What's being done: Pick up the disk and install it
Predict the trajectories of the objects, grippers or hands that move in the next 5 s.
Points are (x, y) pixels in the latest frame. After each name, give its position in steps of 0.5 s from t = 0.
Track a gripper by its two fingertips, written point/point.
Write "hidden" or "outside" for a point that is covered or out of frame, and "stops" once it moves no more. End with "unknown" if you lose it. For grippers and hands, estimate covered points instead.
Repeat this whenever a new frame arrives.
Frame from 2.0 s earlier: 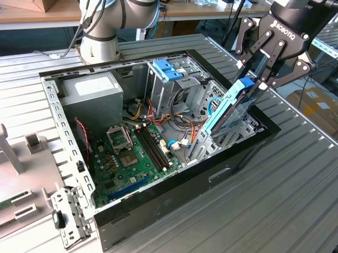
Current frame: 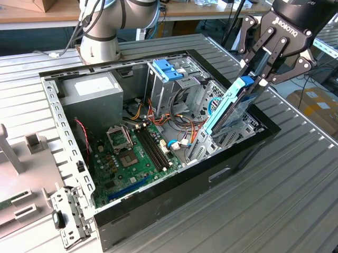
hard disk in blue caddy: (240, 100) (240, 100) (239, 101) (239, 101) (239, 101) (239, 101) (239, 101) (239, 101) (239, 100) (242, 96) (244, 92)
gripper: (241, 79)/(250, 89) (241, 79)/(250, 89) (239, 77)/(252, 90) (239, 78)/(251, 91) (237, 82)/(249, 95) (234, 88)/(246, 100) (235, 90)/(244, 100) (235, 90)/(244, 100) (235, 90)/(244, 99) (238, 84)/(248, 94) (242, 77)/(252, 87)

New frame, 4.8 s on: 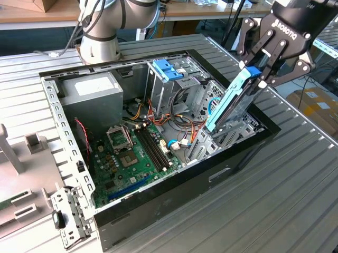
hard disk in blue caddy: (243, 93) (245, 90) (246, 88) (246, 89) (247, 89) (246, 92) (244, 94) (244, 96) (243, 98) (243, 100) (243, 101)
gripper: (240, 81)/(250, 91) (243, 75)/(253, 85) (243, 75)/(253, 85) (243, 77)/(253, 87) (244, 77)/(253, 88) (243, 80)/(253, 90) (242, 82)/(251, 92) (242, 84)/(250, 94) (241, 86)/(250, 96) (242, 89)/(251, 99) (242, 90)/(250, 100)

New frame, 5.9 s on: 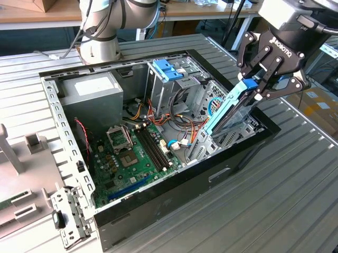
hard disk in blue caddy: (242, 103) (242, 103) (241, 104) (241, 104) (237, 109) (229, 120) (220, 131) (215, 137) stops
gripper: (240, 92)/(249, 103) (239, 94)/(248, 104) (239, 95)/(247, 105) (238, 96)/(247, 106) (238, 96)/(247, 106) (237, 93)/(250, 108) (239, 89)/(252, 104) (240, 87)/(248, 97) (243, 93)/(243, 93) (245, 92)/(246, 93) (246, 93)/(247, 93)

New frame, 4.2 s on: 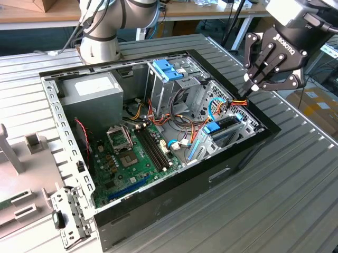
gripper: (244, 92)/(244, 92) (246, 93)/(246, 93) (247, 93)/(247, 93) (250, 92)/(250, 93) (253, 91)/(253, 92) (255, 91)/(255, 91) (255, 91)/(255, 91) (255, 91)/(256, 91) (255, 91)/(256, 91) (253, 87)/(258, 94) (249, 80)/(265, 100)

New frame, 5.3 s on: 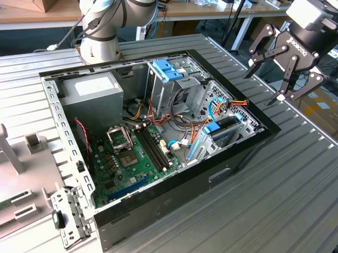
gripper: (248, 77)/(268, 101) (248, 76)/(268, 100) (247, 76)/(267, 99) (248, 76)/(267, 99) (248, 77)/(268, 99) (249, 78)/(268, 100) (250, 79)/(269, 101) (251, 80)/(270, 102) (252, 81)/(270, 102) (251, 82)/(269, 103) (248, 84)/(267, 105)

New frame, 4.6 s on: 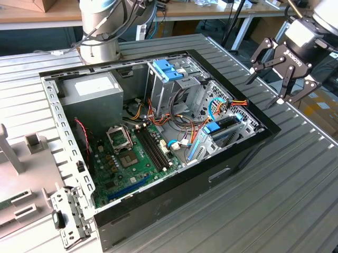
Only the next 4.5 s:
gripper: (250, 82)/(269, 104) (248, 85)/(267, 106) (246, 87)/(267, 107) (245, 89)/(268, 109) (245, 92)/(269, 109) (245, 94)/(270, 110) (245, 96)/(270, 111) (246, 99)/(271, 111) (246, 101)/(272, 112) (248, 104)/(272, 112)

